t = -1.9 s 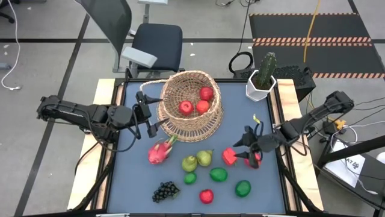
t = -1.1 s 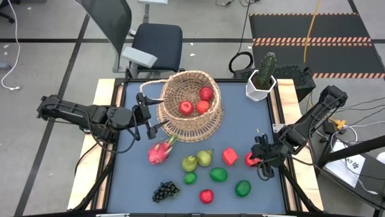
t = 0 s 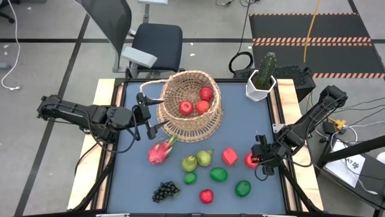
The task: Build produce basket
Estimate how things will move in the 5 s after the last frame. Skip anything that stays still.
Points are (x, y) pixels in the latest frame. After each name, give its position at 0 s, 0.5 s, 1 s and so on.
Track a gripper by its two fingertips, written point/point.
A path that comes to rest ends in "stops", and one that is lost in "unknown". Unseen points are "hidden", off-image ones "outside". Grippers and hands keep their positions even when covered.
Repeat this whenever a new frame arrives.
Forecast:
red pomegranate: (252, 159) (252, 160) (253, 160) (253, 160) (246, 156) (230, 148) (210, 127) (193, 99) (180, 80) (173, 80) (178, 87)
robot's left gripper: (164, 102)/(170, 120) (164, 102)/(170, 120) (164, 102)/(170, 120) (164, 102)/(170, 120) (164, 102)/(170, 120) (164, 102)/(170, 120) (164, 102)/(170, 120) (161, 99)/(166, 115) (160, 102)/(163, 111) (154, 102)/(156, 108) (152, 101)/(154, 106)
robot's right gripper: (253, 162)/(252, 159) (253, 161)/(253, 158) (254, 161)/(253, 159) (254, 161)/(254, 160) (247, 157)/(247, 156) (231, 146)/(231, 146) (211, 125)/(211, 125) (197, 96)/(197, 96) (185, 75)/(185, 75) (175, 78)/(175, 78) (180, 84)/(180, 84)

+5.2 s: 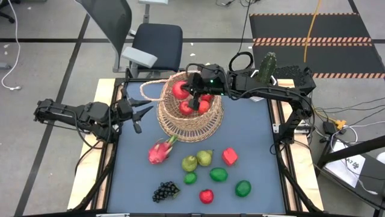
red pomegranate: (181, 90) (184, 95) (178, 99) (177, 100) (181, 103) (182, 108) (182, 108) (182, 110) (185, 115) (183, 110) (177, 109)
red apple: (186, 108) (186, 108) (186, 108) (186, 108) (186, 108) (187, 108) (187, 108) (188, 107) (187, 105) (177, 92) (173, 96)
robot's right gripper: (182, 87)/(182, 87) (184, 94)/(184, 93) (179, 95)/(179, 95) (177, 95)/(177, 95) (180, 99)/(180, 99) (181, 104)/(181, 104) (182, 105)/(182, 104) (182, 106)/(183, 103) (182, 107)/(183, 100) (186, 109)/(188, 100) (207, 133)/(207, 123)

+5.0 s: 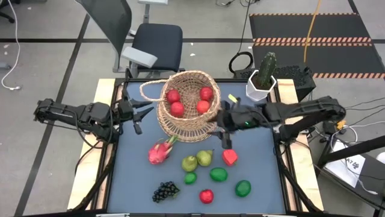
robot's left gripper: (153, 103)/(155, 108) (160, 117)/(161, 122) (160, 145)/(160, 150) (163, 154)/(164, 161) (174, 161)/(175, 171) (185, 157)/(187, 168) (189, 148)/(192, 160) (194, 153)/(195, 163) (193, 155)/(194, 160) (195, 157)/(195, 158) (194, 151)/(194, 151)
robot's right gripper: (207, 133)/(207, 123) (223, 140)/(222, 130) (230, 138)/(228, 128) stops

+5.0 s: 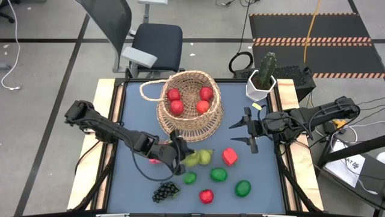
green pear: (191, 159) (190, 143) (190, 125) (191, 107) (192, 101) (192, 101) (192, 101) (191, 103) (191, 106) (191, 111) (191, 114)
robot's left gripper: (194, 151)/(194, 151) (191, 138)/(191, 138) (191, 116)/(191, 116) (191, 98)/(191, 98) (193, 95)/(193, 95) (193, 92)/(193, 93) (193, 94)/(193, 94) (191, 100)/(191, 100) (191, 100)/(192, 102) (188, 95)/(192, 100) (187, 101)/(190, 106)
robot's right gripper: (231, 138)/(229, 128) (231, 138)/(229, 128) (230, 138)/(229, 128) (230, 136)/(229, 126) (229, 132)/(229, 123) (229, 129)/(229, 126) (229, 129)/(229, 127) (229, 129)/(229, 127) (229, 129)/(229, 127) (229, 129)/(229, 127) (228, 132)/(228, 130)

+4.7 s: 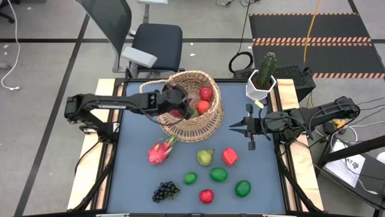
green pear: (205, 157) (205, 157) (205, 157) (205, 157) (204, 158) (203, 159) (203, 159) (202, 159) (201, 155) (199, 145) (193, 120)
robot's left gripper: (188, 94)/(191, 99) (186, 106)/(188, 111) (183, 108)/(185, 113) (184, 108)/(186, 113) (184, 108)/(186, 113) (184, 108)/(186, 113) (184, 108)/(186, 113) (184, 108)/(186, 113) (185, 112)/(186, 116) (175, 112)/(178, 116) (160, 109)/(163, 114)
robot's right gripper: (229, 129)/(229, 127) (226, 143)/(226, 140) (214, 159)/(213, 151) (213, 157)/(212, 149) (213, 158)/(212, 151) (212, 159)/(211, 153) (212, 159)/(211, 154) (211, 155)/(211, 154) (208, 152)/(208, 152) (206, 143)/(206, 142) (201, 123)/(201, 123)

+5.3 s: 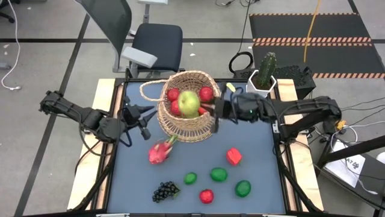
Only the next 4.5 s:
green pear: (189, 103) (167, 75) (177, 75) (179, 80) (182, 85) (185, 90) (185, 92) (185, 92) (193, 95) (193, 95)
robot's right gripper: (196, 102)/(196, 102) (179, 80)/(179, 80) (190, 81)/(190, 80) (195, 90)/(195, 90) (194, 91)/(194, 91) (195, 93)/(195, 93) (197, 95)/(197, 95) (197, 95)/(197, 94) (194, 95)/(195, 92) (193, 97)/(194, 93)

